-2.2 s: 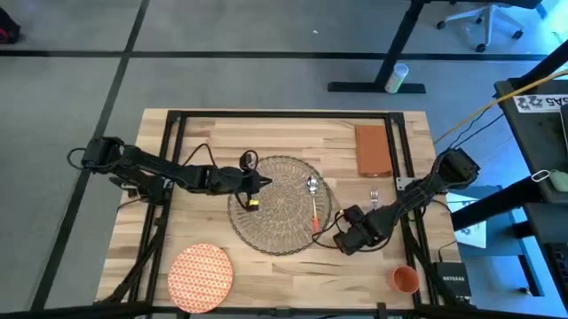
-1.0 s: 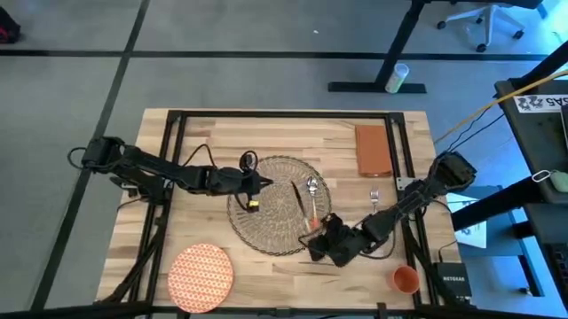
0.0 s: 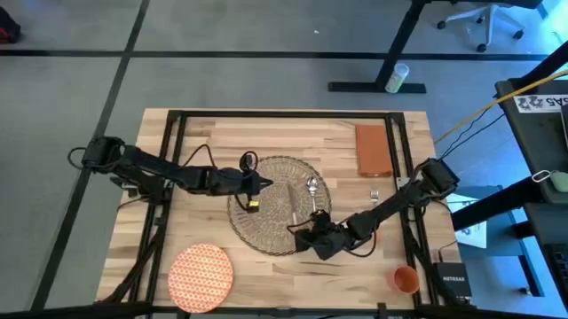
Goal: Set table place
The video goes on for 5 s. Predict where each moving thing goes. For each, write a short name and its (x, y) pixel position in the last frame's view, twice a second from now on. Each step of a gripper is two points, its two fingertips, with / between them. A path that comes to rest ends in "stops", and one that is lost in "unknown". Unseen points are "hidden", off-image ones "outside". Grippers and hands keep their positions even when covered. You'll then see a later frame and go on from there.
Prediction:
left gripper: (272, 182)/(272, 183) (272, 183)/(272, 185) (270, 189)/(270, 191) (259, 192)/(258, 197) (250, 197)/(248, 205) (250, 197)/(248, 204) stops
right gripper: (295, 227)/(301, 225) (294, 226)/(301, 222) (294, 216)/(300, 210) (295, 197)/(297, 189) (291, 192)/(293, 184) (292, 193)/(292, 185) (293, 194)/(292, 187) (294, 192)/(293, 185) (294, 189)/(293, 182) (296, 189)/(295, 181) (298, 196)/(296, 189)

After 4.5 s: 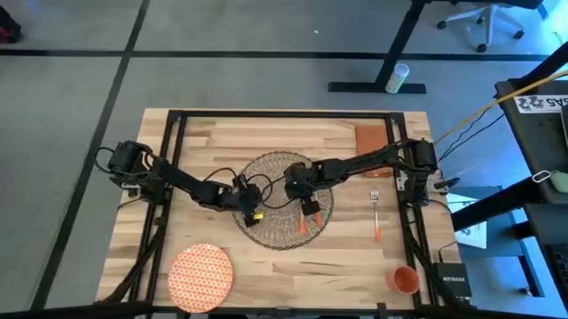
orange patterned plate: (201, 278) (201, 278) (201, 278) (201, 278) (201, 278) (201, 278) (201, 278) (201, 278) (201, 278) (202, 279) (214, 286)
left gripper: (252, 195)/(250, 200) (253, 196)/(251, 201) (253, 196)/(251, 201) (253, 196)/(251, 201) (249, 200)/(247, 205) (239, 214)/(235, 216) (227, 238)/(222, 237) (220, 247)/(216, 244) (218, 249)/(214, 247) (217, 251)/(213, 250) (220, 256)/(218, 255)
right gripper: (296, 188)/(295, 181) (298, 195)/(296, 188) (299, 199)/(296, 192) (298, 198)/(295, 191) (297, 191)/(294, 184) stops

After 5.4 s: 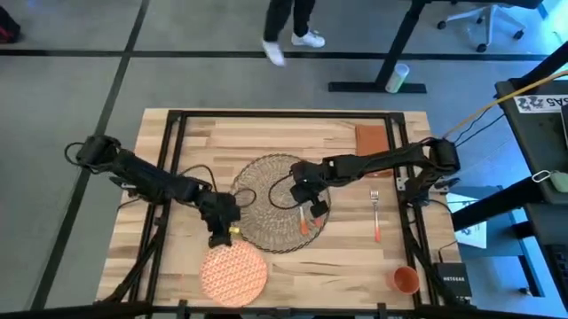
orange-handled knife: (301, 206) (301, 206) (301, 206) (300, 206) (298, 206) (298, 206) (298, 206) (301, 207) (308, 211) (315, 214) (316, 214)
orange-handled spoon: (314, 199) (314, 199) (314, 199) (314, 200) (312, 200) (312, 200) (312, 200) (315, 202) (321, 206) (328, 209) (329, 210)
round woven placemat: (280, 204) (279, 204) (278, 204) (277, 204) (276, 204) (276, 204) (277, 204) (280, 205) (287, 207) (294, 211) (295, 212)
orange patterned plate: (233, 274) (268, 233) (268, 215) (267, 208) (265, 208) (265, 208) (265, 208) (268, 209) (275, 211) (282, 215) (283, 216)
left gripper: (231, 245)/(228, 245) (254, 209)/(251, 211) (253, 193)/(250, 194) (251, 186)/(248, 188) (249, 186)/(247, 189) (243, 187)/(239, 191) (236, 188)/(232, 193) (234, 189)/(230, 194) (240, 191)/(237, 194) (247, 195)/(243, 198) (248, 196)/(244, 198)
right gripper: (296, 183)/(294, 175) (297, 180)/(296, 173) (297, 180)/(296, 173) (297, 180)/(296, 173) (297, 180)/(296, 173) (301, 180)/(300, 172) (305, 179)/(304, 172) (309, 178)/(308, 171) (313, 177)/(312, 167) (329, 173)/(329, 159) (341, 157)/(344, 144)

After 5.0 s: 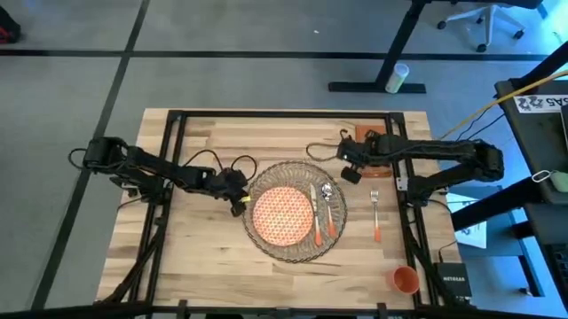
folded rust-orange napkin: (374, 151) (374, 151) (374, 151) (362, 151) (347, 151) (335, 151) (333, 151) (322, 151) (310, 152) (301, 152) (300, 150)
left gripper: (248, 196)/(244, 198) (248, 188)/(246, 191) (246, 184)/(245, 186) (246, 183)/(245, 185) (246, 183)/(245, 185) (246, 183)/(245, 185) (247, 182)/(246, 184) (250, 174)/(249, 176) (254, 166)/(253, 168) (259, 158)/(257, 161) (266, 152)/(264, 155)
right gripper: (341, 157)/(344, 144) (353, 151)/(358, 139) (359, 150)/(363, 143) (350, 150)/(354, 144) (339, 148)/(342, 143) (329, 146)/(332, 141) (324, 140)/(328, 135) (313, 142)/(316, 137) (303, 144)/(305, 139) (293, 149)/(295, 144) (292, 165)/(290, 159)

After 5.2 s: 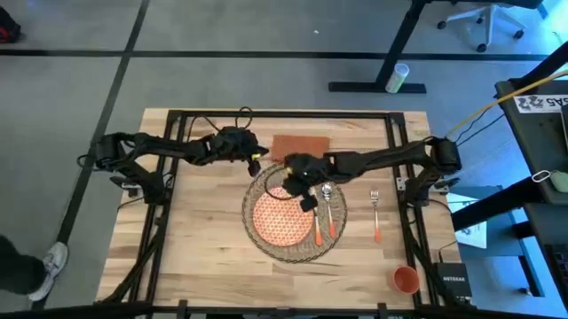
folded rust-orange napkin: (300, 150) (300, 150) (300, 150) (301, 148) (302, 146) (302, 145) (286, 141) (267, 139) (258, 140) (254, 142) (250, 145)
left gripper: (269, 149)/(267, 152) (271, 151)/(271, 155) (274, 152)/(274, 158) (276, 150)/(275, 156) (277, 147)/(277, 152) (284, 145)/(283, 149) (275, 145)/(274, 148) (263, 138)/(261, 140) (261, 142)/(259, 144) (267, 154)/(264, 157) (268, 164)/(265, 167)
right gripper: (291, 172)/(288, 166) (306, 172)/(304, 167) (320, 172)/(320, 167) stops

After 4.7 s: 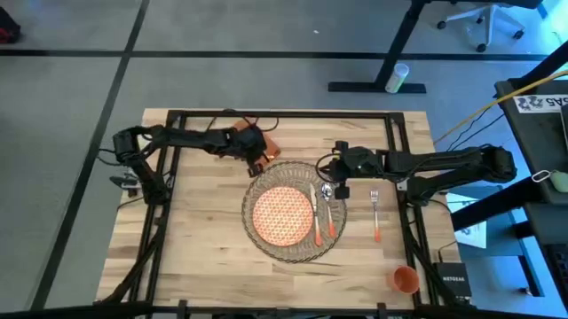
folded rust-orange napkin: (253, 143) (248, 146) (232, 161) (217, 175) (208, 183) (208, 187) (208, 188) (208, 190) (209, 193) (211, 196) (213, 198)
left gripper: (270, 159)/(266, 162) (267, 167)/(264, 170) (256, 189)/(252, 191) (235, 201)/(230, 204) (223, 204)/(217, 207) (220, 180)/(216, 184) (222, 170)/(218, 176) (227, 179)/(223, 184) (227, 186)/(223, 190) (225, 191)/(221, 195) (223, 197)/(219, 200)

